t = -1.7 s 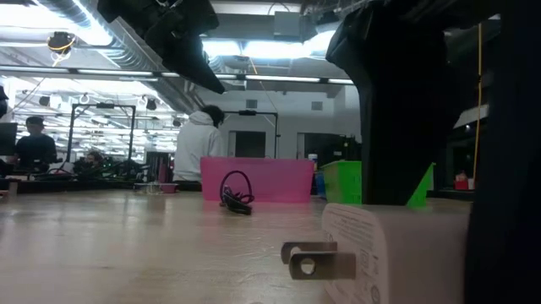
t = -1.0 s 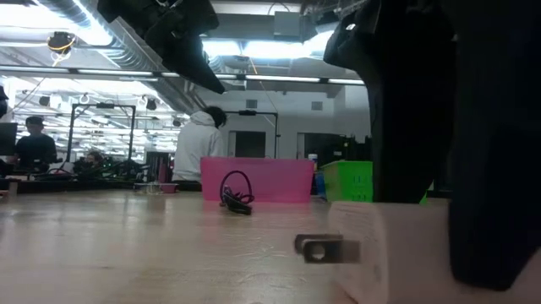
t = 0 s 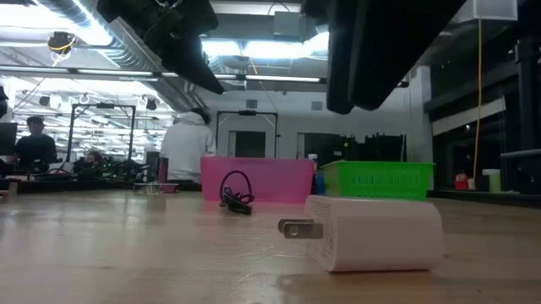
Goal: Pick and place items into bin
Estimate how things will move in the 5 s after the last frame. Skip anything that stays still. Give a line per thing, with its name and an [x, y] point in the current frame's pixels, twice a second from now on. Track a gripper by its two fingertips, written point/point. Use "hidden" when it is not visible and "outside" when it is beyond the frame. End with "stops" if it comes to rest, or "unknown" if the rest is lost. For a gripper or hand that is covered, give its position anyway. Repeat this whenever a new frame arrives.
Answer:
white wall charger: [372, 234] [371, 233] [370, 233] [361, 146] [344, 83] [350, 73] [363, 74] [373, 68] [363, 73] [367, 100] [371, 138]
robot's left gripper: [221, 92]/[221, 92] [217, 95]/[217, 95] [217, 95]/[217, 95] [216, 96]/[216, 96] [215, 97]/[215, 97] [213, 99]/[213, 99] [213, 100]/[213, 100] [216, 97]/[215, 97] [221, 93]/[220, 93] stops
robot's right gripper: [361, 119]/[341, 123] [398, 254]/[356, 229] [374, 279]/[342, 253] [386, 197]/[354, 192] [340, 90]/[329, 94] [347, 97]/[340, 104] [350, 81]/[347, 90] [359, 72]/[357, 80] [347, 78]/[352, 85] [353, 112]/[360, 119] [358, 146]/[365, 149]

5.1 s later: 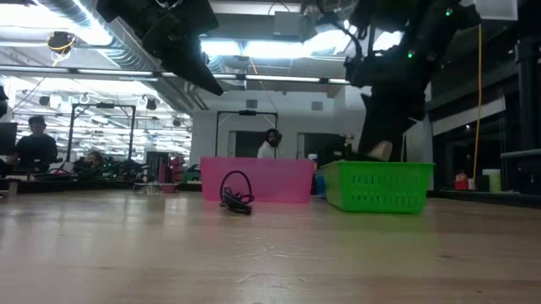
white wall charger: [373, 149] [371, 190] [368, 198] stops
robot's left gripper: [220, 93]/[220, 93] [220, 93]/[220, 93] [220, 93]/[220, 93] [210, 102]/[209, 102] [204, 94]/[204, 94] [154, 56]/[154, 55] [64, 58]/[64, 58] [0, 60]/outside outside outside outside
robot's right gripper: [360, 155]/[367, 157] [357, 180]/[364, 179] [356, 185]/[362, 182] [348, 132]/[347, 130] [346, 113]/[346, 113] [350, 94]/[349, 94] [371, 81]/[371, 81] [419, 61]/[419, 61] [420, 61]/[420, 61] [421, 79]/[420, 80] [417, 80]/[416, 81]

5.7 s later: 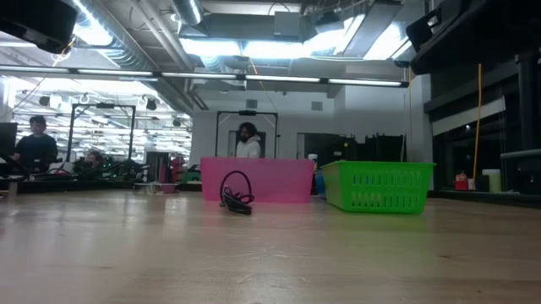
robot's left gripper: outside outside outside outside outside outside outside outside outside outside [69, 59]/[65, 45]
robot's right gripper: [415, 76]/[414, 77] [415, 77]/[414, 77] [414, 73]/[413, 73] [413, 72]/[413, 72] [413, 71]/[412, 72] [413, 71]/[412, 72] [413, 71]/[412, 72] [413, 71]/[413, 72] [413, 71]/[413, 72] [413, 71]/[413, 72] [406, 49]/[405, 49]

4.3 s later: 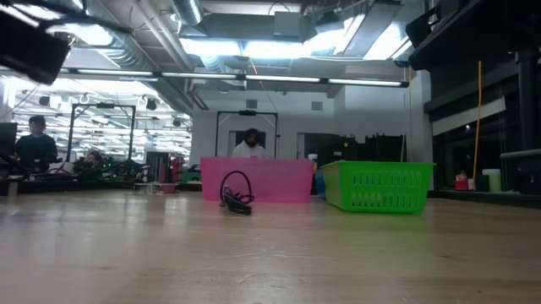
green wall charger: hidden [41, 60] [110, 10] [170, 5] [240, 7] [277, 25] [278, 30] [278, 24] [279, 24] [278, 22] [278, 19]
robot's left gripper: outside [31, 88]/[26, 76] [116, 31]/[115, 20] [162, 17]/[164, 6] [243, 30]/[246, 25] [284, 54]/[286, 48] [286, 47]/[285, 40] [288, 39]/[286, 32] stops
robot's right gripper: [413, 71]/[413, 72] [409, 57]/[408, 58] [393, 5]/[392, 6] [337, 6]/[331, 11] [350, 13]/[338, 21] [373, 57]/[361, 62] [314, 27]/[311, 34] [294, 1]/[291, 14] outside/[289, 2] [293, 14]/[291, 21] [295, 8]/[292, 23]

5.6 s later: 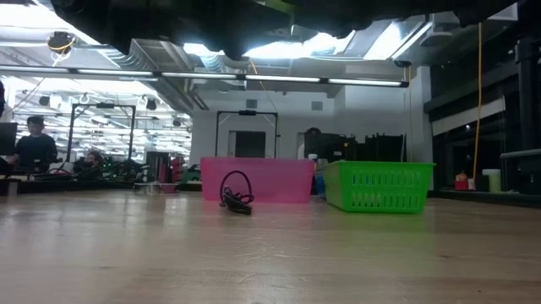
green wall charger: [278, 16] [279, 13] [280, 9] [280, 9] [279, 9] [284, 15] [311, 42] [341, 71] [363, 109] [372, 147] [378, 171]
robot's left gripper: [290, 30]/[288, 22] [291, 25]/[290, 16] [292, 23]/[291, 14] [292, 26]/[291, 17] [293, 27]/[291, 15] [280, 22]/[276, 10] [249, 38]/[244, 31] [242, 45]/[241, 44] [239, 40]/[239, 40] [239, 40]/[239, 40] [243, 71]/[243, 71]
robot's right gripper: [282, 0]/[281, 17] [280, 0]/[280, 15] [278, 2]/[278, 16] [278, 4]/[278, 11] [278, 5]/[278, 11] [279, 6]/[278, 13] [299, 22]/[298, 27] [334, 66]/[333, 70] [350, 100]/[349, 104] [357, 147]/[357, 149] [365, 171]/[364, 171]

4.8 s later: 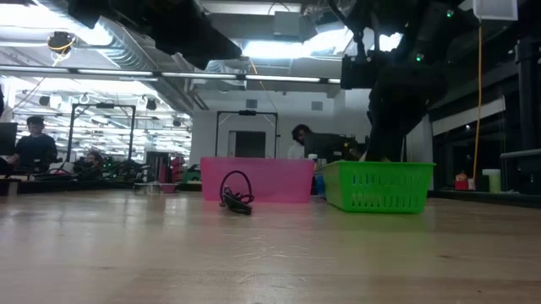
green wall charger: [378, 168] [378, 176] [378, 185] [378, 193] stops
coiled black cable: [237, 196] [237, 196] [237, 196] [237, 196] [237, 196] [237, 196] [233, 196] [228, 195] [223, 195] [224, 163] [228, 131]
robot's left gripper: [240, 54]/[240, 53] [243, 92]/[243, 92] [243, 91]/[243, 91] [239, 102]/[239, 102] [241, 151]/[241, 151] [253, 144]/[243, 150] [250, 175]/[228, 187] [243, 202]/[222, 212] [227, 211]/[222, 213] [223, 193]/[219, 194] [245, 126]/[242, 126]
robot's right gripper: [364, 167]/[363, 167] [366, 172]/[365, 171] [367, 167]/[365, 167] [334, 99]/[333, 100] [348, 85]/[347, 85] [356, 105]/[355, 106] [354, 102]/[354, 103] [354, 102]/[354, 103] [354, 103]/[354, 103] [355, 104]/[354, 105] [359, 114]/[359, 115]

